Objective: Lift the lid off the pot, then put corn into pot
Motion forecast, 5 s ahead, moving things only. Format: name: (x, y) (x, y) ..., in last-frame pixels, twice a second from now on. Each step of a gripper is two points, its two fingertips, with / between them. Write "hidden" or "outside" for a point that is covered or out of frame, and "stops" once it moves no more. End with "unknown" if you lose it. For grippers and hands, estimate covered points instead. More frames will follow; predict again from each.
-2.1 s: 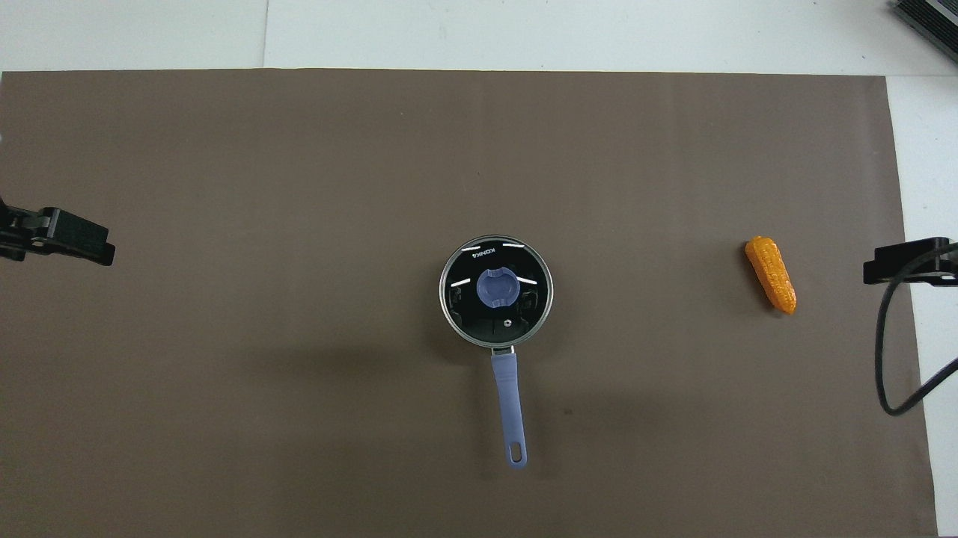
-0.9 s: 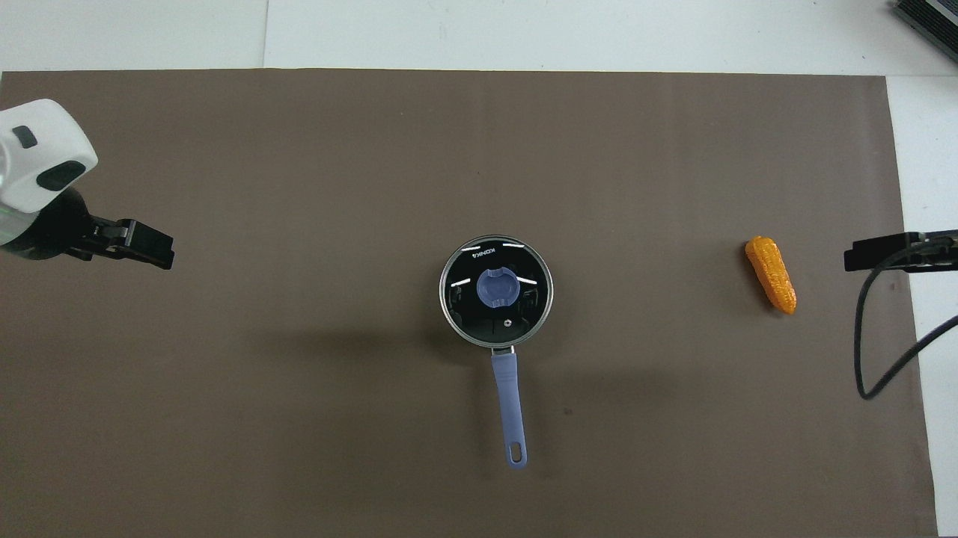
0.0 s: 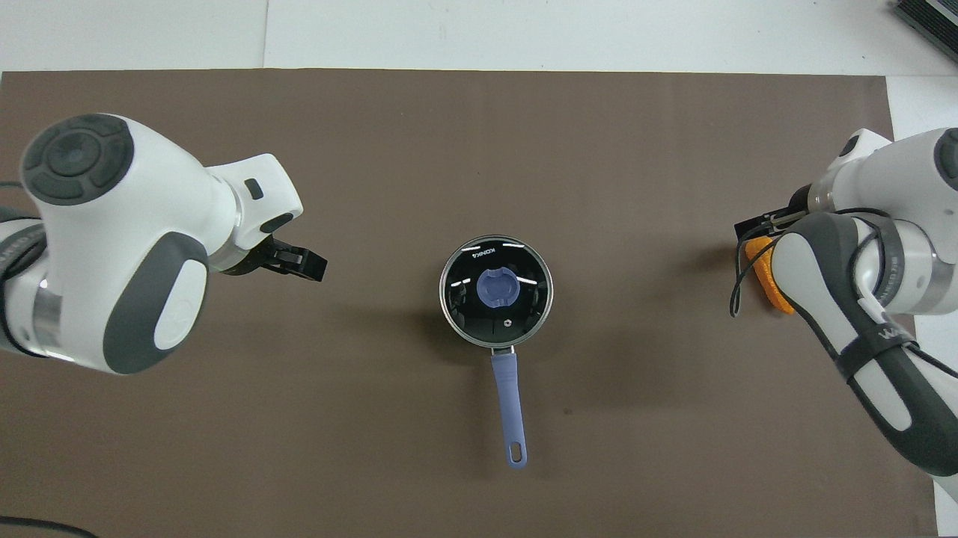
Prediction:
glass lid with blue knob: (495, 291) (495, 291) (495, 291) (495, 291) (495, 291) (496, 291) (490, 284) (447, 262) (355, 243) (289, 259) (289, 296)
orange corn cob: (771, 275) (771, 275) (771, 275) (772, 273) (774, 269) (775, 267) (780, 264) (786, 255) (711, 268) (584, 292) (521, 299)
robot's left gripper: (309, 269)/(246, 252) (420, 274)/(361, 266) (500, 275)/(438, 278) (528, 288)/(471, 292) (527, 278)/(469, 284) (523, 283)/(476, 287) (509, 278)/(480, 281) (461, 253)/(432, 256) (363, 234)/(335, 232) (298, 255)/(273, 250) (302, 295)/(277, 290)
robot's right gripper: (796, 219)/(742, 233) (797, 245)/(749, 261) (789, 250)/(745, 265) (774, 254)/(753, 262) (777, 248)/(757, 256) (777, 248)/(757, 255) (779, 244)/(758, 252) (805, 230)/(781, 239) (716, 243)/(688, 248) (591, 272)/(564, 277) (532, 276)/(507, 280)

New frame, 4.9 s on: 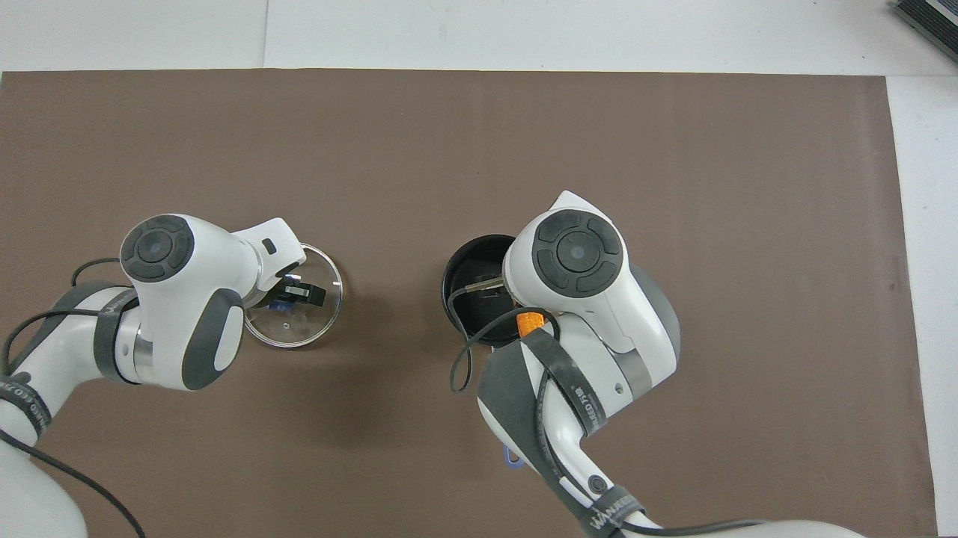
orange corn cob: (528, 300) (500, 294) stops
robot's left gripper: (301, 291)/(276, 287) (306, 295)/(272, 288) (307, 272)/(254, 261) (254, 232)/(194, 226) (171, 223)/(105, 218) (134, 224)/(62, 220) (104, 242)/(23, 241) (92, 252)/(6, 249) stops
robot's right gripper: (536, 278)/(510, 283) (498, 276)/(474, 281) (501, 274)/(478, 279) (505, 275)/(479, 281) (534, 256)/(480, 266) (641, 223)/(573, 224) (784, 223)/(708, 227) (912, 235)/(824, 235) (941, 250)/(852, 245) (942, 258)/(852, 254) (937, 274)/(849, 273)

